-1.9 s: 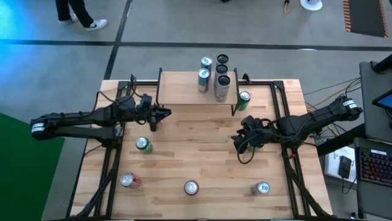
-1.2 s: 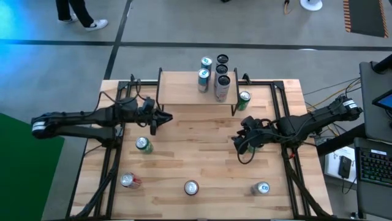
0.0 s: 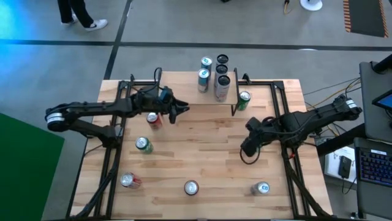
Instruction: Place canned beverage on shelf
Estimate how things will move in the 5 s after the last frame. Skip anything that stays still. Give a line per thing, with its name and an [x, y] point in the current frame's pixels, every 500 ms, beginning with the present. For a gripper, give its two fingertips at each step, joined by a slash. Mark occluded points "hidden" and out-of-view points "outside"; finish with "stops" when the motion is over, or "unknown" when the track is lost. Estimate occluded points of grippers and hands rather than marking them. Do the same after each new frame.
blue and silver slim can: [260, 188] [260, 188] [260, 188] [261, 188] [263, 187] hidden [222, 155] [215, 146] [206, 135] [209, 131] [212, 131]
robot's left gripper: [189, 104]/[190, 108] [186, 107]/[188, 112] [185, 109]/[187, 114] [184, 109]/[187, 114] [184, 111]/[186, 116] [183, 111]/[186, 115] [189, 109]/[189, 114] [197, 118]/[196, 126] [209, 128]/[205, 138] [215, 130]/[213, 139] [218, 131]/[216, 139]
robot's right gripper: [243, 145]/[249, 139] [258, 178]/[267, 169] [255, 190]/[268, 183] [257, 192]/[269, 186] [262, 191]/[271, 186] [252, 185]/[259, 178] [232, 163]/[237, 155] [221, 142]/[225, 134] [213, 138]/[216, 129] [212, 134]/[216, 124] [212, 133]/[215, 124]

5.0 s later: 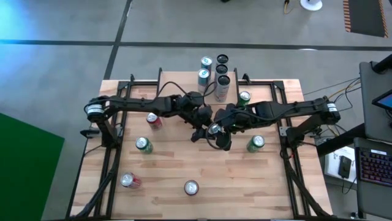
blue and silver slim can: [212, 131] [216, 134] [212, 128] [201, 112] [186, 100] [178, 109] [184, 106] [188, 104] stops
robot's left gripper: [218, 131]/[216, 139] [223, 131]/[219, 141] [219, 125]/[218, 133] [205, 105]/[206, 114] [189, 94]/[191, 102] [180, 102]/[182, 109] [185, 95]/[188, 104] [192, 95]/[195, 105] [190, 102]/[192, 111] [191, 98]/[194, 107] [192, 97]/[194, 106]
robot's right gripper: [212, 133]/[215, 124] [211, 133]/[213, 124] [212, 129]/[214, 120] [221, 121]/[225, 112] [220, 136]/[225, 128] [221, 138]/[225, 130] [236, 133]/[242, 127] [238, 137]/[245, 131] [238, 146]/[240, 140] [237, 142]/[241, 137] [238, 140]/[242, 135]

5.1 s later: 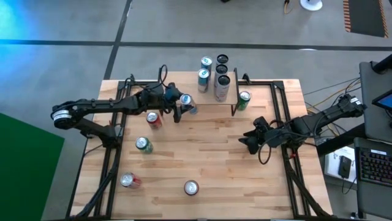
blue and silver slim can: [189, 104] [195, 102] [199, 101] [201, 97] [200, 91] [198, 92] [203, 92] stops
robot's left gripper: [192, 97]/[194, 106] [198, 95]/[200, 104] [203, 92]/[206, 101] [205, 86]/[208, 94] [204, 81]/[206, 90] [201, 83]/[204, 92] [206, 81]/[210, 90] [204, 80]/[208, 90] [200, 75]/[205, 85] [185, 70]/[192, 82] [179, 84]/[186, 92]

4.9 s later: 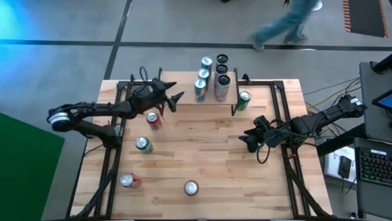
robot's left gripper: [177, 83]/[184, 92] [191, 82]/[197, 90] [191, 82]/[197, 90] [190, 77]/[197, 85] [194, 76]/[201, 83] [183, 77]/[189, 84] [172, 85]/[176, 90] [169, 97]/[170, 100] [168, 97]/[168, 100] [170, 96]/[170, 98] [162, 100]/[163, 101]
robot's right gripper: [240, 137]/[244, 133] [239, 137]/[244, 133] [240, 137]/[244, 133] [240, 136]/[245, 131] [240, 137]/[245, 132] [241, 135]/[245, 130] [236, 125]/[242, 120] [232, 136]/[237, 132] [231, 143]/[237, 139] [240, 149]/[247, 145] [241, 136]/[248, 131]

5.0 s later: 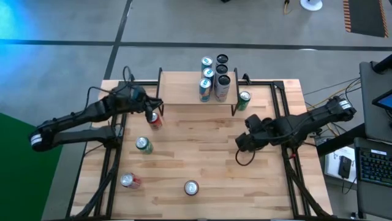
green soda can: hidden hidden hidden hidden [235, 147] [233, 147] [233, 147] [233, 147] [232, 141] [228, 139] [227, 139]
robot's left gripper: [162, 100]/[163, 101] [152, 104]/[154, 106] [157, 101]/[158, 103] [156, 97]/[158, 99] [154, 101]/[156, 103] [156, 100]/[157, 103] [158, 100]/[161, 105] [161, 98]/[164, 104] [160, 102]/[163, 108] [165, 109]/[169, 115] [172, 120]/[175, 127]
robot's right gripper: [241, 136]/[248, 131] [253, 153]/[262, 145] [249, 147]/[260, 138] [255, 152]/[266, 141] [248, 155]/[258, 145] [238, 157]/[245, 144] [242, 154]/[248, 141] [242, 156]/[246, 148] [241, 153]/[247, 140] [235, 148]/[240, 136] [239, 148]/[243, 138]

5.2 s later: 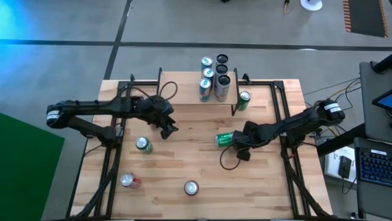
green soda can: [227, 139] [224, 136] [220, 136] [208, 134] [198, 127] [198, 128] [198, 131] [232, 147] [265, 162] [274, 171] [266, 174]
robot's left gripper: [175, 123]/[178, 129] [178, 129]/[181, 136] [182, 128]/[185, 134] [187, 125]/[188, 132] [193, 120]/[190, 137] [200, 122]/[195, 136] [198, 125]/[193, 138] [198, 128]/[195, 143] [200, 126]/[198, 140] [201, 123]/[200, 137] [202, 123]/[200, 138]
robot's right gripper: [239, 148]/[243, 135] [232, 143]/[234, 129] [227, 146]/[229, 136] [210, 143]/[215, 138] [201, 139]/[206, 138] [200, 140]/[204, 140] [200, 141]/[204, 141] [209, 143]/[213, 136] [224, 137]/[227, 129] [254, 160]/[261, 150] [260, 172]/[272, 166]

